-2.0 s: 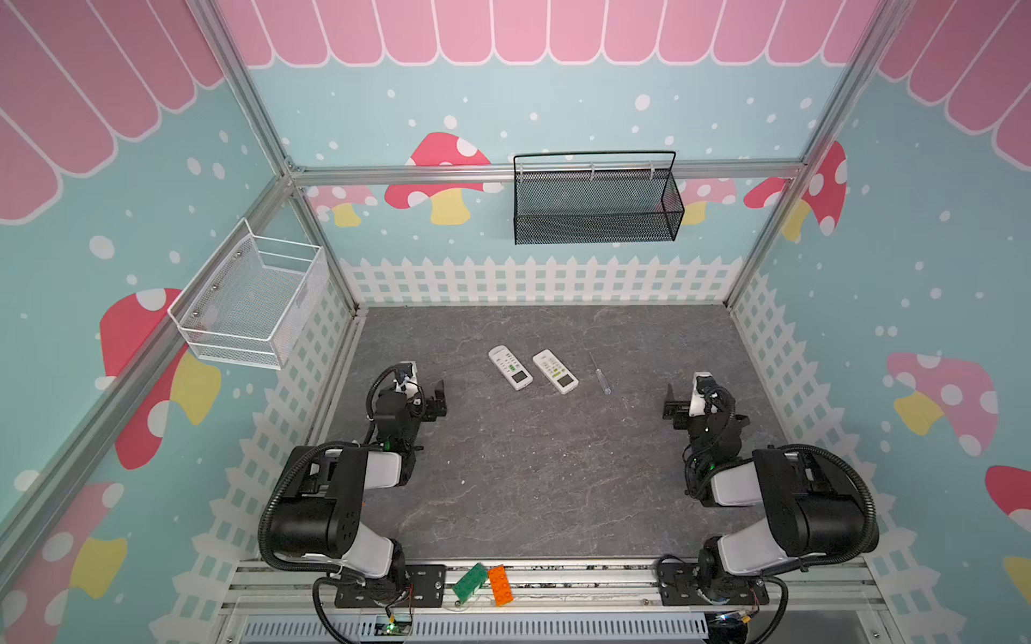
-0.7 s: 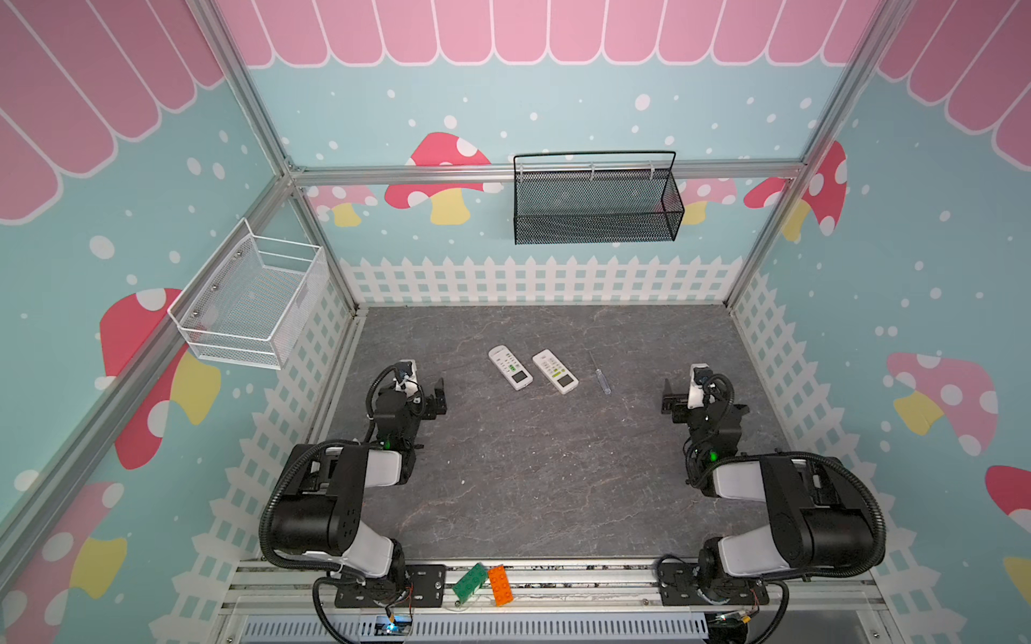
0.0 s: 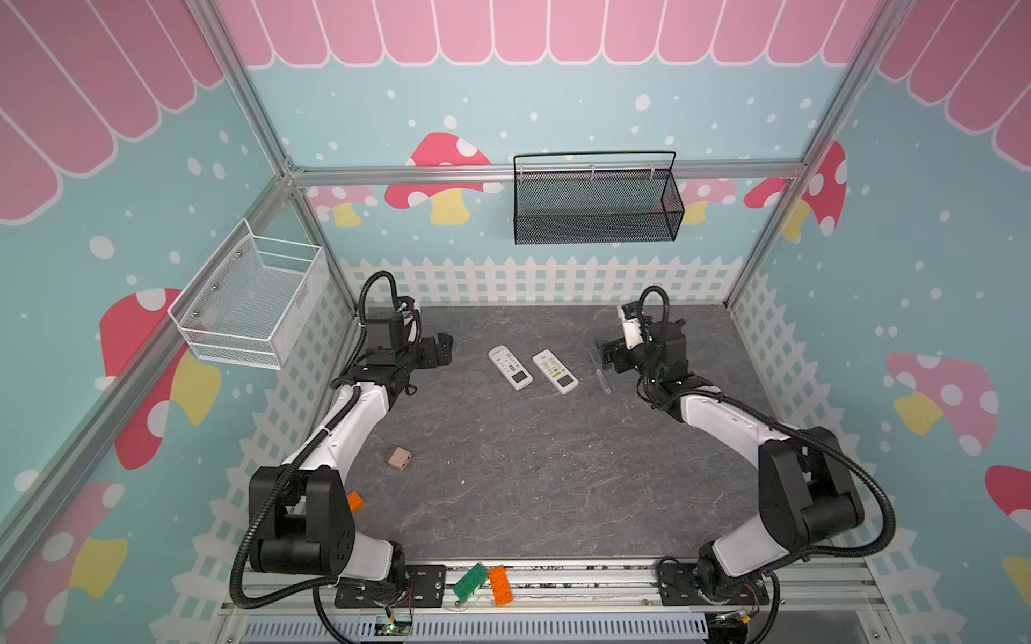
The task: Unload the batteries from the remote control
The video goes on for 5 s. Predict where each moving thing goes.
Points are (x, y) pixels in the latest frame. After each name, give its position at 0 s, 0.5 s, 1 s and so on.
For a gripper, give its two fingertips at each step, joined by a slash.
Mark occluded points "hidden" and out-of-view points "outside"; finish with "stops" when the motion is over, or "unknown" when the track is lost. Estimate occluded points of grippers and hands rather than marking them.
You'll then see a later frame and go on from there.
white remote with green buttons: (556, 370) (556, 370) (556, 370) (556, 370) (556, 370) (558, 367) (571, 353) (587, 360) (583, 380) (579, 392) (570, 402)
robot's left gripper: (411, 341)/(450, 339) (430, 360)/(465, 356) (435, 361)/(470, 357) (437, 360)/(471, 358) (444, 350)/(479, 352) (463, 317)/(496, 340) (513, 318)/(521, 369) (532, 356)/(520, 399) (547, 369)/(530, 402) stops
robot's right gripper: (597, 340)/(632, 327) (554, 368)/(582, 352) (549, 381)/(574, 363) (550, 382)/(569, 368) (551, 380)/(566, 369) (555, 378)/(569, 367) (575, 365)/(590, 348) (594, 378)/(606, 357) (589, 400)/(594, 375) (586, 408)/(590, 384) (575, 419)/(577, 395)

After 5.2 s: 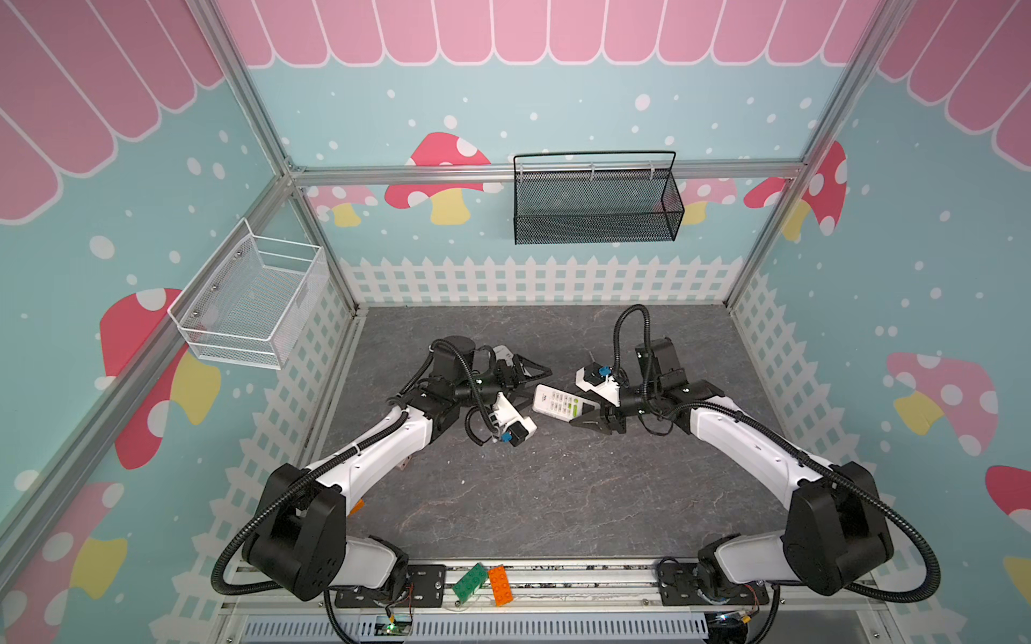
white remote with green buttons: (565, 406) (562, 406) (561, 406) (555, 379) (548, 344) (535, 395) (544, 432) (549, 443) (541, 426) (543, 420) (544, 417)
small white battery cover: hidden hidden hidden hidden hidden (514, 412) (527, 429) (532, 438) (524, 426) stops
robot's left gripper: (550, 373)/(536, 396) (550, 388)/(540, 403) (548, 399)/(545, 403) (542, 399)/(539, 403) (528, 345)/(529, 352) (514, 400)/(517, 403) (530, 438)/(533, 438) (534, 440)/(537, 441) (527, 431)/(530, 431) (528, 421)/(531, 420) (528, 423)/(530, 422)
robot's right gripper: (571, 421)/(573, 398) (569, 419)/(570, 396) (567, 421)/(568, 398) (582, 409)/(589, 375) (613, 359)/(644, 333) (622, 367)/(655, 360) (613, 399)/(644, 395) (612, 413)/(638, 411) (589, 430)/(609, 428) (584, 420)/(599, 420) (581, 419)/(594, 419)

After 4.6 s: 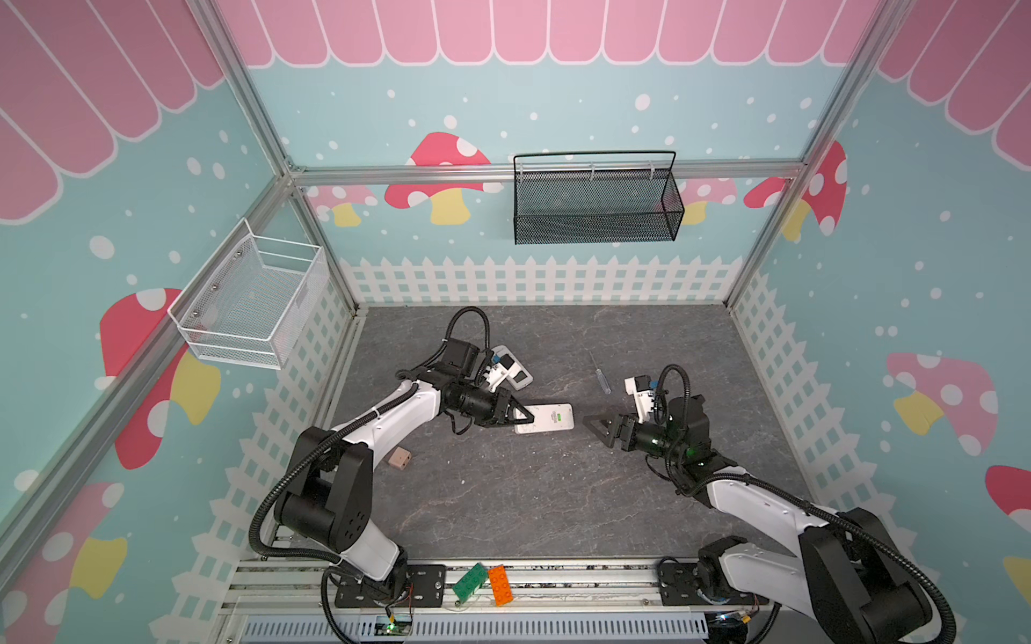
white remote with green buttons: (544, 419) (544, 417) (547, 417) (548, 423) (549, 427) (552, 424) (555, 422) (559, 422) (574, 423) (578, 406) (588, 399)
robot's left gripper: (528, 420)/(531, 420) (528, 422)/(530, 421) (529, 420)/(531, 419) (528, 423)/(536, 420) (526, 426)/(537, 422) (530, 432)/(539, 430) (529, 431)/(536, 430) (507, 430)/(514, 429) (497, 420)/(512, 421) (515, 336)/(540, 357) (561, 341)/(573, 379)
robot's right gripper: (584, 419)/(600, 419) (579, 418)/(592, 419) (567, 415)/(573, 416) (565, 413)/(566, 413) (568, 414)/(568, 413) (571, 410)/(572, 410) (575, 410)/(576, 410) (579, 408)/(580, 409) (591, 412)/(593, 412) (591, 393)/(594, 391) (604, 383)/(607, 377)

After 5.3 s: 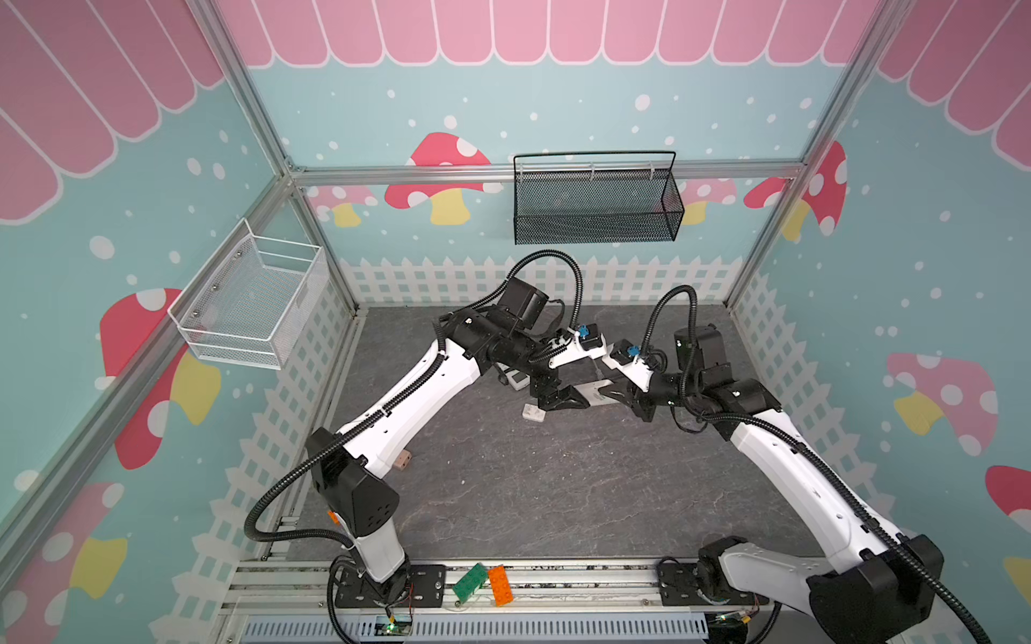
white remote with green buttons: (594, 394) (598, 400) (600, 387) (603, 388) (603, 388) (596, 355) (590, 319) (592, 324) (595, 327) (596, 329) (603, 331)
robot's left gripper: (582, 364)/(586, 404) (599, 361)/(601, 396) (592, 376)/(592, 401) (594, 381)/(594, 392) (599, 383)/(599, 390) (590, 322)/(593, 325) (585, 318)/(589, 318) (589, 326)/(593, 326) (591, 327)/(595, 327) (592, 328)/(595, 328) (587, 329)/(605, 327)
robot's right gripper: (601, 389)/(603, 383) (601, 397)/(603, 390) (608, 387)/(610, 379) (607, 388)/(609, 380) (609, 386)/(614, 374) (639, 383)/(669, 360) (612, 368)/(642, 361) (591, 351)/(621, 347) (579, 344)/(607, 342) (582, 342)/(600, 340) (589, 346)/(606, 345)

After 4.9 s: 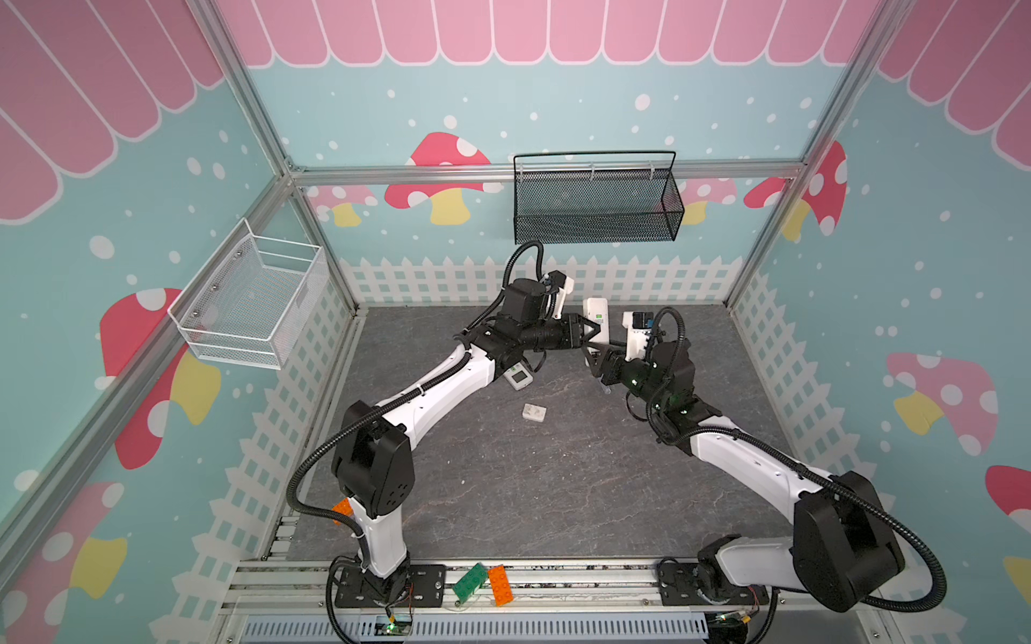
white remote with green buttons: (596, 330) (623, 335) (618, 351) (612, 376) (607, 397) (602, 408) (599, 414) (598, 414) (567, 390) (541, 386) (540, 386)
robot's left gripper: (590, 329)/(599, 328) (575, 326)/(602, 325) (515, 307)/(545, 310) (511, 342)/(537, 345) (534, 377)/(556, 380) (567, 401)/(587, 403) (580, 408)/(589, 409) (583, 408)/(586, 409) (556, 389)/(559, 389) (533, 387)/(538, 386) (533, 386)/(537, 385)
robot's right gripper: (584, 343)/(602, 341) (610, 347)/(629, 343) (612, 369)/(631, 353) (612, 393)/(629, 372) (606, 424)/(616, 401) (600, 430)/(609, 406) (598, 427)/(608, 404) (598, 429)/(609, 406) (604, 420)/(621, 395) (604, 377)/(630, 362) (592, 367)/(612, 362)

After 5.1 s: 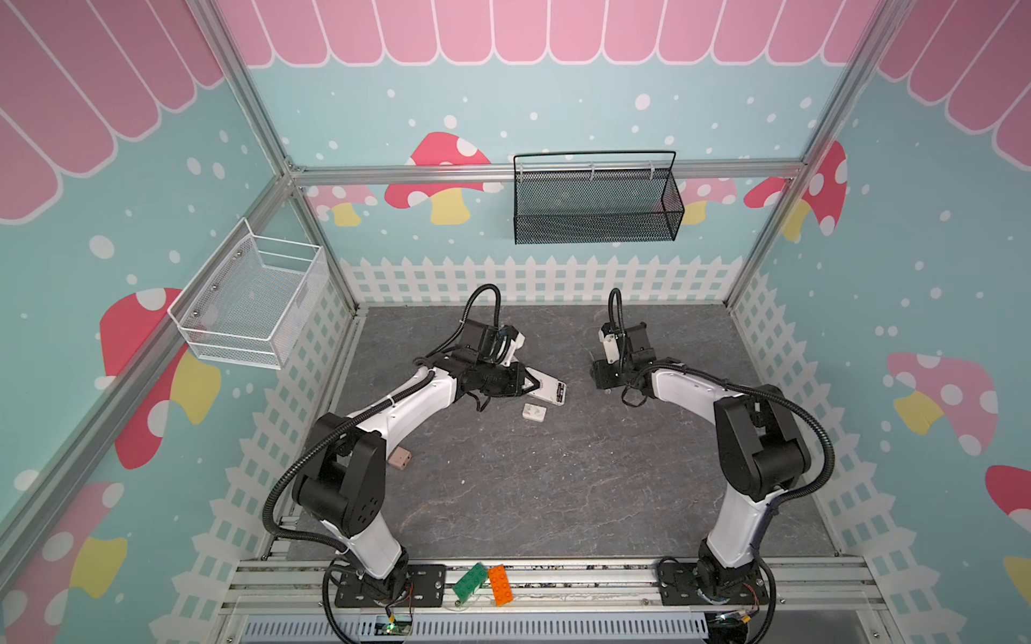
white remote with green buttons: (540, 386) (540, 385) (542, 387) (547, 390) (545, 405) (550, 417) (572, 441) stops
clear-handled screwdriver: (599, 375) (599, 375) (604, 373) (613, 369) (617, 371) (606, 397) (612, 410) (617, 411) (612, 411) (609, 397) (614, 382)
robot's left gripper: (532, 385)/(536, 385) (532, 384)/(536, 383) (532, 384)/(536, 384) (535, 383)/(539, 382) (534, 406)/(538, 405) (539, 416)/(543, 416) (564, 439)/(568, 439) (543, 436)/(564, 439) (532, 403)/(562, 413) (520, 358)/(541, 352) (536, 366)/(551, 354)
robot's right gripper: (592, 373)/(612, 368) (593, 385)/(608, 382) (598, 385)/(608, 383) (608, 388)/(613, 386) (626, 387)/(631, 383) (623, 415)/(626, 410) (628, 427)/(632, 421) (634, 428)/(638, 422) (623, 433)/(627, 428) (625, 409)/(629, 403) (631, 393)/(633, 388)

